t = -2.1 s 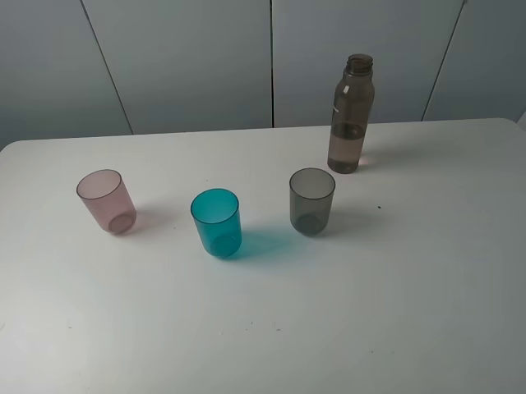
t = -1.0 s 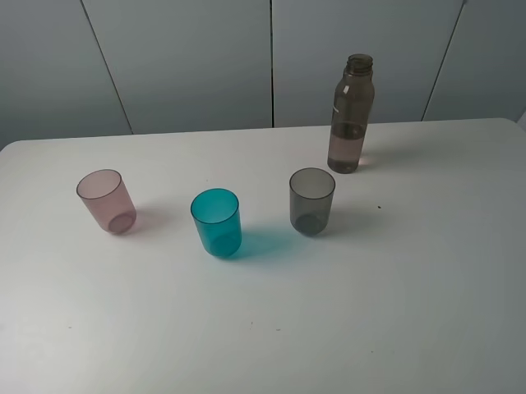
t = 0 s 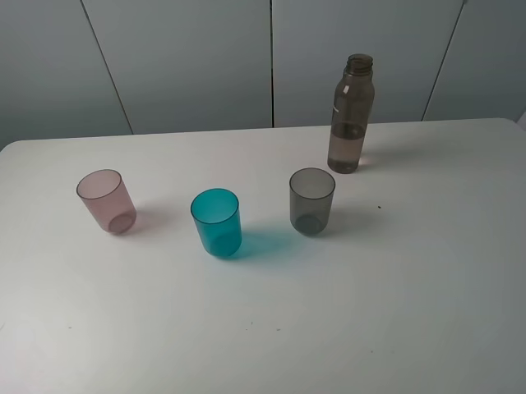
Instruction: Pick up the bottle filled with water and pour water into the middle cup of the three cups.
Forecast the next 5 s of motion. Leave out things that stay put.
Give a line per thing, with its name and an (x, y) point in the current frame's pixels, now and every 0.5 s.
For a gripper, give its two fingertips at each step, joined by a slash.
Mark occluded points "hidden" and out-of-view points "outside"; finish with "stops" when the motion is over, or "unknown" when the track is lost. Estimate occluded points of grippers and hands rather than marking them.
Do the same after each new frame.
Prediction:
black robot gripper: outside (468, 59)/(469, 46) (382, 102)/(383, 94) (362, 121)/(365, 113) (334, 134)/(339, 125) (336, 137)/(342, 127) (338, 140)/(346, 129) (337, 145)/(352, 129) (330, 148)/(355, 126) (322, 141)/(350, 119) (318, 133)/(347, 113)

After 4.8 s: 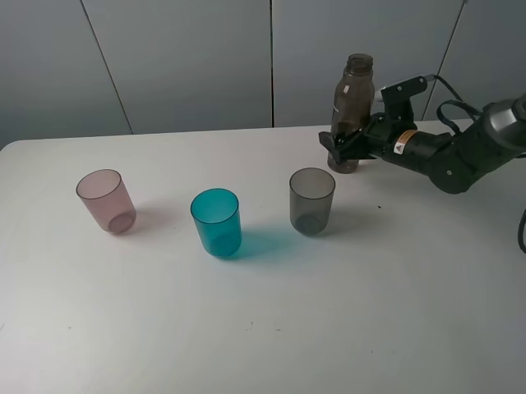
brown translucent bottle: (350, 116) (350, 116) (350, 116) (350, 116) (350, 116) (342, 110) (324, 96) (306, 82) (270, 87) (253, 96) (249, 104)
black robot gripper: (319, 135)/(348, 115) (317, 129)/(347, 110) (315, 125)/(346, 108) (314, 126)/(346, 108) (313, 125)/(345, 108) (307, 120)/(338, 102) (292, 110)/(323, 90) (278, 100)/(307, 78) (246, 107)/(272, 77) (232, 116)/(253, 81) (231, 121)/(245, 82)

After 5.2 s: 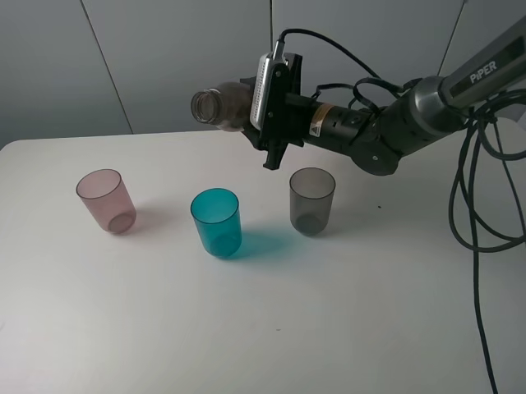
brown translucent bottle: (247, 108) (246, 118) (250, 114) (258, 119) (258, 121) (255, 128) (253, 130) (250, 131) (247, 132) stops
black robot gripper: (231, 124)/(241, 82) (230, 133)/(238, 91) (236, 131)/(242, 89) (243, 135)/(249, 96) (243, 137)/(247, 99) (247, 142)/(240, 101) (248, 145)/(237, 101) (249, 144)/(233, 101) (249, 143)/(229, 102) (250, 141)/(226, 103) (252, 138)/(225, 102)

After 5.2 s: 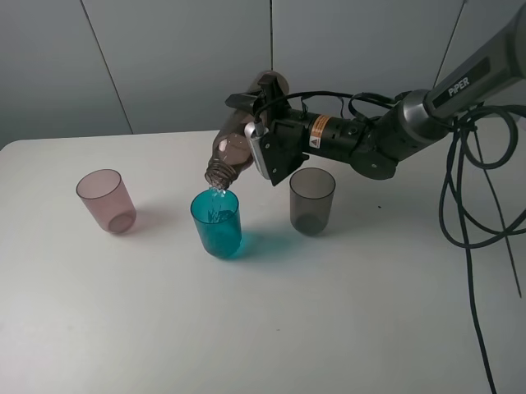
brown translucent bottle: (246, 130) (245, 126) (243, 123) (240, 122) (237, 120) (236, 107) (276, 90) (331, 72) (353, 88) (358, 113) (356, 117)
black robot gripper: (252, 137)/(225, 101) (252, 132)/(224, 97) (251, 127)/(221, 95) (249, 123)/(215, 94) (247, 119)/(210, 94) (234, 118)/(212, 76) (260, 105)/(261, 68) (302, 88)/(327, 66) (321, 102)/(352, 86) (328, 124)/(357, 110) (323, 130)/(359, 110)

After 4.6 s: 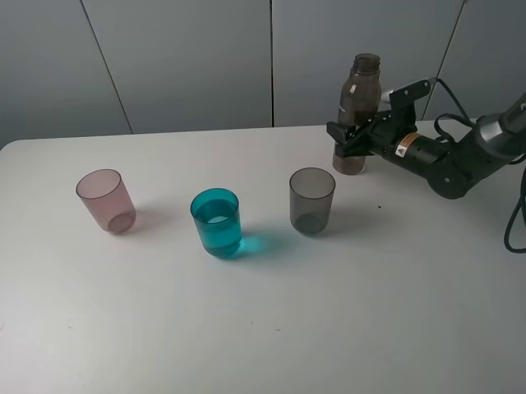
black robot gripper: (327, 126)/(356, 113) (321, 131)/(360, 109) (342, 142)/(385, 125) outside outside outside outside outside outside outside outside

